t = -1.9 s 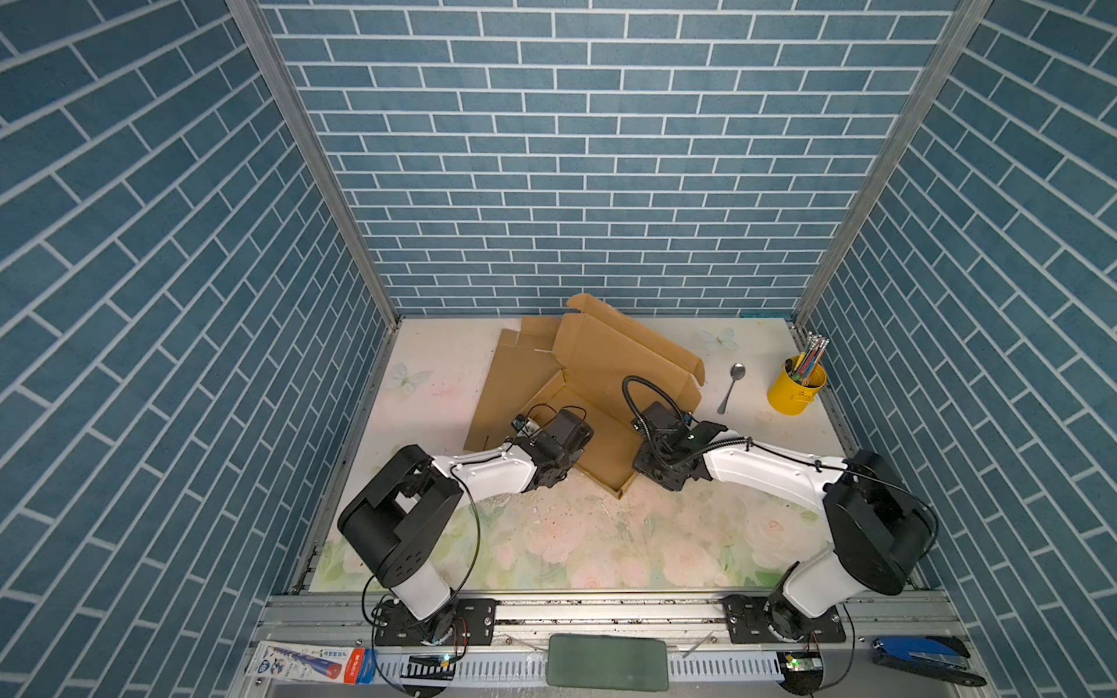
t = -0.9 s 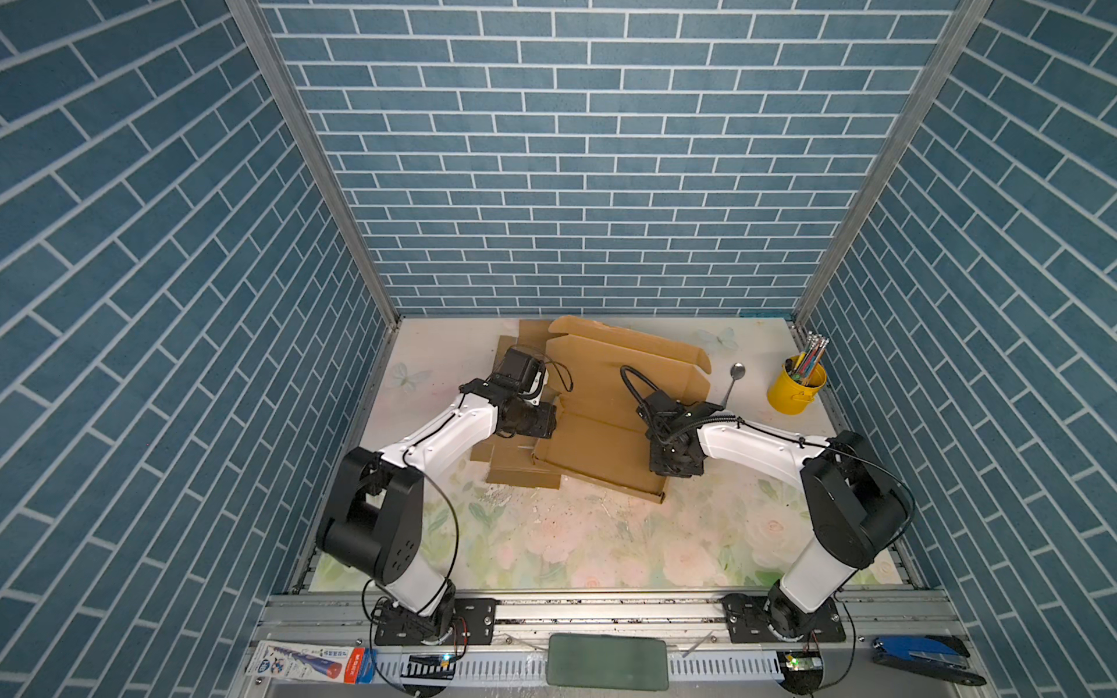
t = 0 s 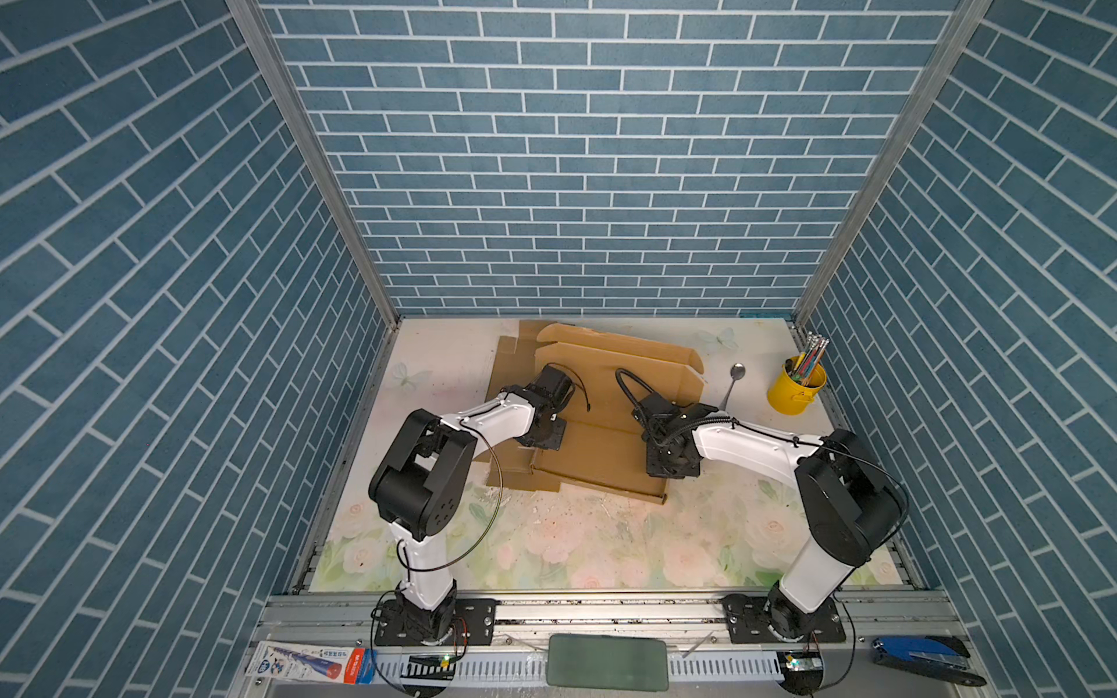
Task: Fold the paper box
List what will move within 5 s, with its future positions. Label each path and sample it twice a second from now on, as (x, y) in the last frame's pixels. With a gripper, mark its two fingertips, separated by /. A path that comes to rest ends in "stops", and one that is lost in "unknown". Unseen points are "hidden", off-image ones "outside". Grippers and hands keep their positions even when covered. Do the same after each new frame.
brown cardboard box with lid: (613, 408) (627, 389) (695, 379) (672, 396) (590, 393) (621, 375) (649, 407) stops
flat cardboard box blank: (572, 405) (572, 405) (572, 405) (564, 405) (532, 403) stops
robot's left gripper: (541, 437)/(545, 438) (548, 422)/(549, 422) (622, 406)/(624, 406) (605, 431)/(606, 432) (533, 436)/(535, 436) (549, 417)/(550, 417) (582, 451)/(583, 451) (574, 440)/(595, 444) (557, 411)/(584, 419) (558, 352)/(581, 361) (571, 367)/(586, 374)
robot's right gripper: (665, 470)/(669, 471) (675, 454)/(677, 454) (751, 435)/(753, 435) (727, 454)/(729, 454) (652, 437)/(653, 437) (670, 432)/(671, 432) (707, 466)/(708, 466) (689, 456)/(720, 456) (714, 414)/(746, 418) (721, 363)/(751, 362) (709, 367)/(734, 363)

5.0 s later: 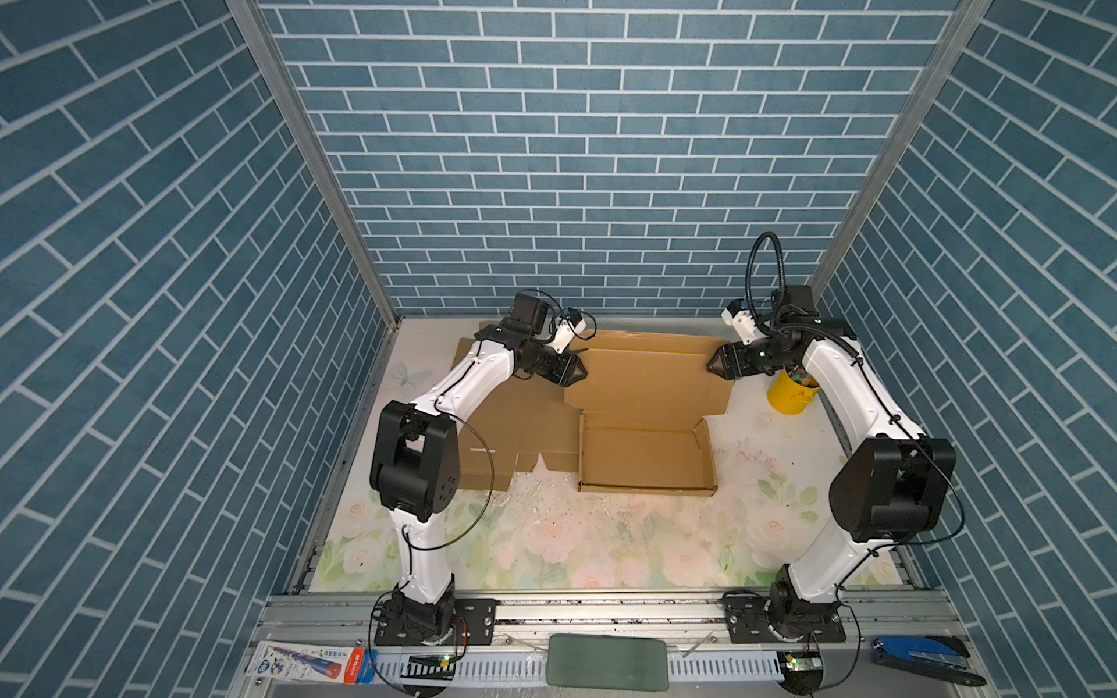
brown cardboard box with lid: (648, 410) (646, 408) (648, 410) (658, 386) (661, 403) (665, 410) (666, 421) (663, 429) (660, 436) stops
robot's left gripper: (571, 367)/(586, 374) (578, 368)/(581, 370) (582, 373)/(583, 373) (596, 349)/(597, 349) (599, 370)/(600, 370) (605, 381)/(606, 381) (601, 398)/(601, 398) (596, 401)/(597, 401) stops
robot's right gripper: (709, 367)/(734, 363) (710, 377)/(720, 376) (718, 384)/(719, 384) (722, 363)/(723, 363) (719, 383)/(720, 383) (725, 396)/(726, 396) (720, 411)/(727, 413) (711, 427)/(736, 425) (698, 409)/(726, 395) (657, 400)/(672, 383) (657, 409)/(661, 403)

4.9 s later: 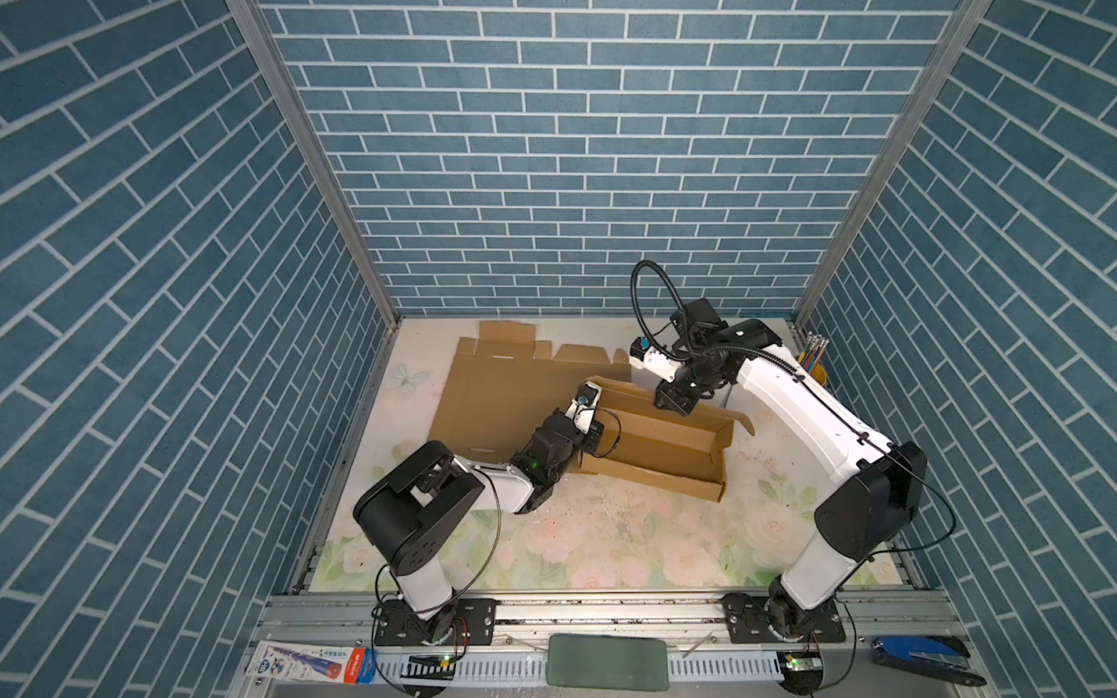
robot's left gripper: (595, 403)/(595, 404) (566, 411)/(578, 417) (514, 383)/(538, 391) (548, 345)/(567, 351) (598, 366)/(616, 370) (626, 412)/(639, 416) (619, 427)/(632, 431) (618, 429)/(631, 432) (596, 398)/(614, 401) (601, 417)/(620, 419) (596, 417)/(605, 418)
robot's right gripper: (657, 405)/(661, 399) (658, 424)/(661, 420) (658, 438)/(661, 433) (667, 443)/(671, 437) (669, 448)/(673, 442) (667, 462)/(679, 442) (661, 473)/(683, 454) (718, 456)/(749, 466) (713, 468)/(741, 480) (703, 463)/(734, 481) (701, 455)/(725, 481)

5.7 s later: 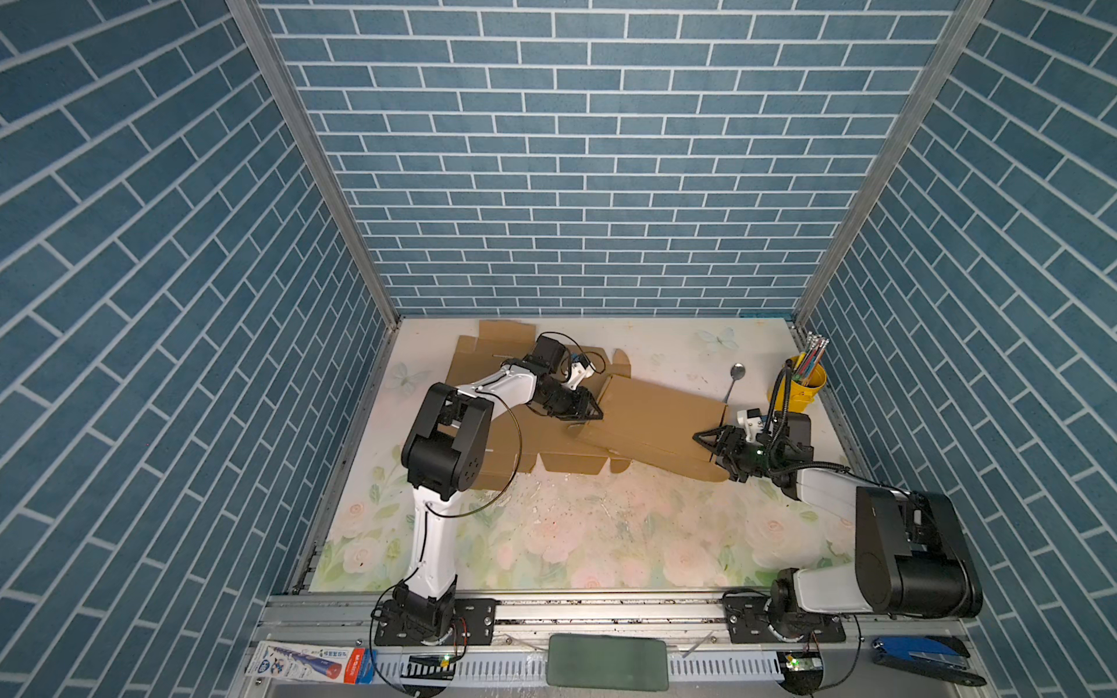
brown cardboard box with lid: (658, 426) (656, 419) (656, 405) (651, 394) (636, 406) (622, 420) (616, 431) (612, 435) (610, 437) (605, 439) (599, 441)
robot's left gripper: (592, 417)/(601, 417) (577, 379)/(596, 384) (565, 368)/(589, 391) (584, 380)/(598, 416) (612, 396)/(614, 434) (611, 409)/(610, 444) (604, 420)/(602, 453) (600, 426)/(599, 449) (600, 425)/(599, 446) (590, 423)/(591, 446) (590, 432)/(592, 453)
robot's right gripper: (694, 437)/(703, 454) (697, 427)/(702, 441) (701, 410)/(704, 426) (693, 399)/(694, 416) (679, 402)/(681, 422) (665, 412)/(667, 433) (660, 418)/(663, 440) (656, 426)/(659, 448) (654, 421)/(657, 452) (683, 400)/(682, 431) (709, 403)/(719, 414)

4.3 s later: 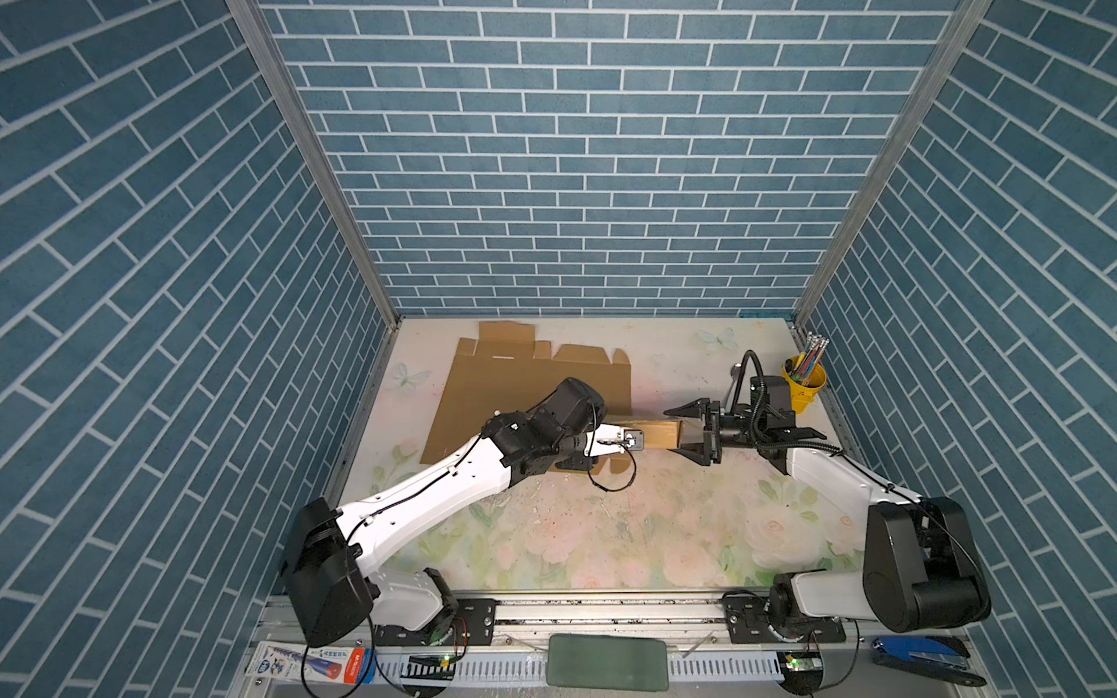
robot's right gripper: (665, 413)/(667, 445) (708, 390)/(714, 413) (676, 427)/(690, 433) (662, 424)/(673, 428) (663, 423)/(671, 425) (676, 408)/(694, 403) (675, 422)/(687, 418) (677, 418)/(678, 418) stops

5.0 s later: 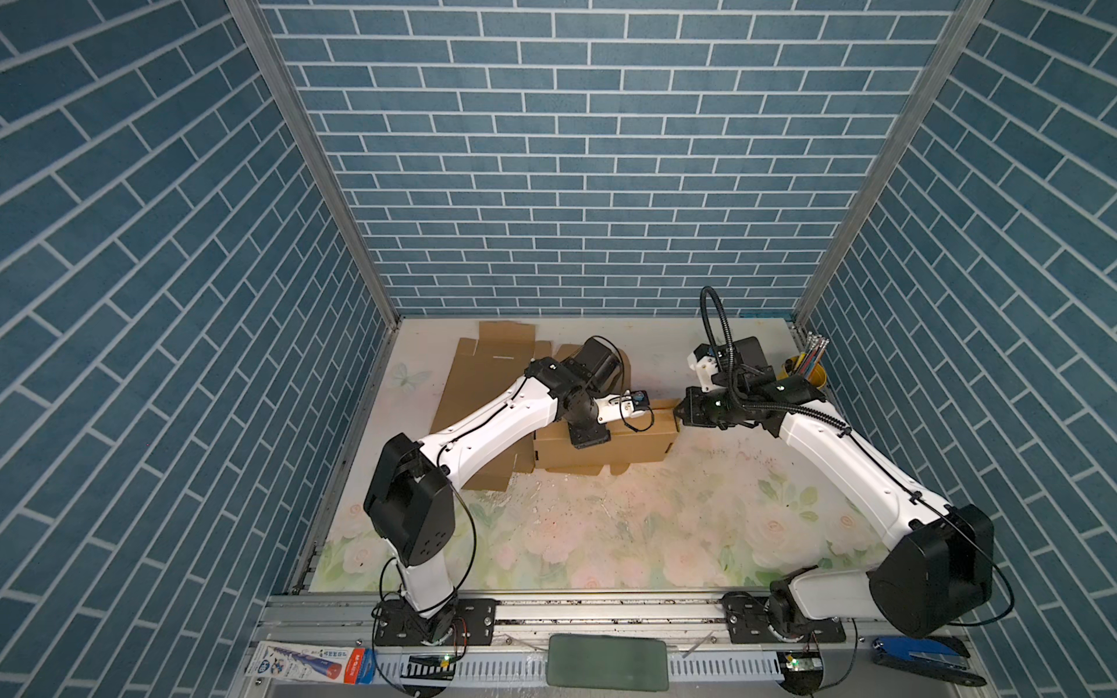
robot's left gripper: (595, 416)/(601, 441) (588, 407)/(595, 439) (535, 375)/(554, 394) (521, 403)/(545, 412) (529, 408)/(534, 410) (536, 406)/(536, 406) (540, 399)/(540, 399) (535, 407)/(535, 407) stops
robot's right gripper: (677, 412)/(677, 412) (677, 409)/(677, 409) (679, 408)/(679, 408) (678, 408)/(678, 409) (677, 408)/(678, 409) (676, 408)/(677, 408) (677, 406)/(677, 406) (675, 406)/(675, 407) (668, 412)/(676, 414) (678, 394)/(706, 387) (624, 427)/(637, 385)

